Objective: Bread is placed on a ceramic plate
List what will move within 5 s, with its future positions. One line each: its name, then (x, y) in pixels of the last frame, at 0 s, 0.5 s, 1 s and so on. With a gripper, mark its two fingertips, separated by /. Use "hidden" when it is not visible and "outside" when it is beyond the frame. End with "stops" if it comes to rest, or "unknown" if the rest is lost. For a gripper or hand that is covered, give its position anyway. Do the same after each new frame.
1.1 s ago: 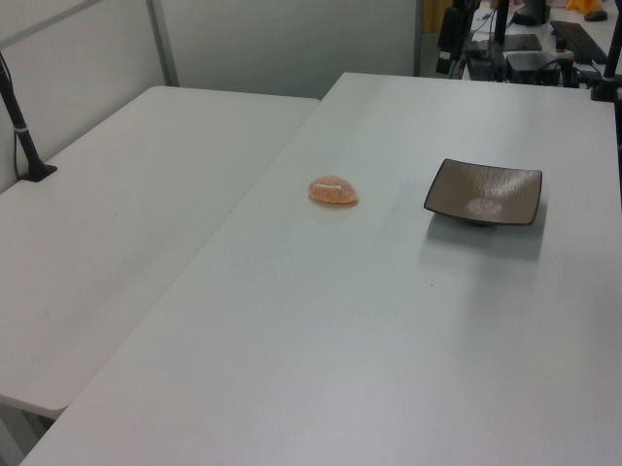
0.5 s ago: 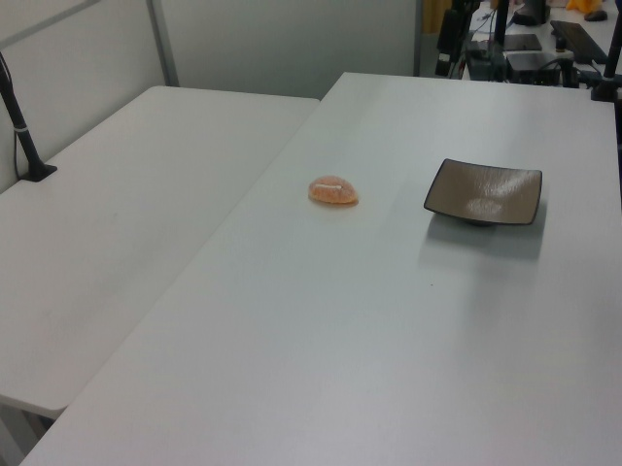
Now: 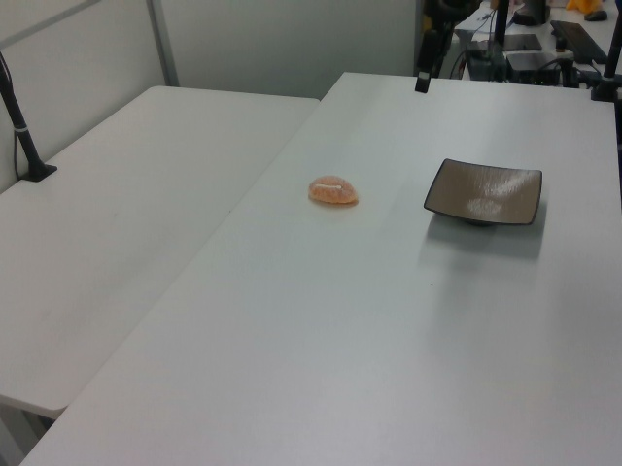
small bread roll: (333, 190) (333, 190) (333, 190) (333, 190) (333, 190) (333, 190) (333, 190) (332, 192) (331, 171) (343, 119) (382, 88)
gripper: (431, 78)/(420, 92) (398, 84)/(384, 98) (368, 101)/(350, 115) (348, 128)/(329, 142) (338, 150)/(319, 165) (337, 170)/(321, 191) (336, 177)/(319, 197) (330, 186)/(319, 200) (321, 171)/(313, 179) (335, 116)/(326, 123) (381, 81)/(372, 87)

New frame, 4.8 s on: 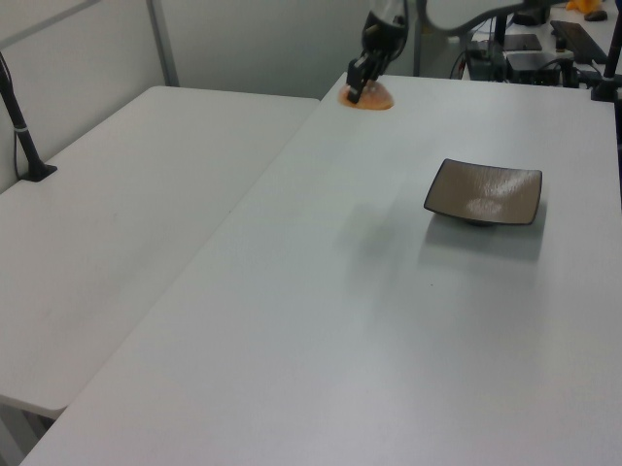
small bread roll: (366, 95) (412, 76) (461, 107) (476, 157) (476, 185) (475, 195) stops
gripper: (360, 96)/(351, 101) (409, 76)/(400, 81) (453, 113)/(449, 118) (468, 162)/(465, 168) (468, 187)/(466, 194) (468, 195)/(465, 203) (472, 179)/(463, 202) (471, 134)/(461, 157) (468, 76)/(455, 91) (474, 61)/(460, 73) (466, 60)/(453, 72)

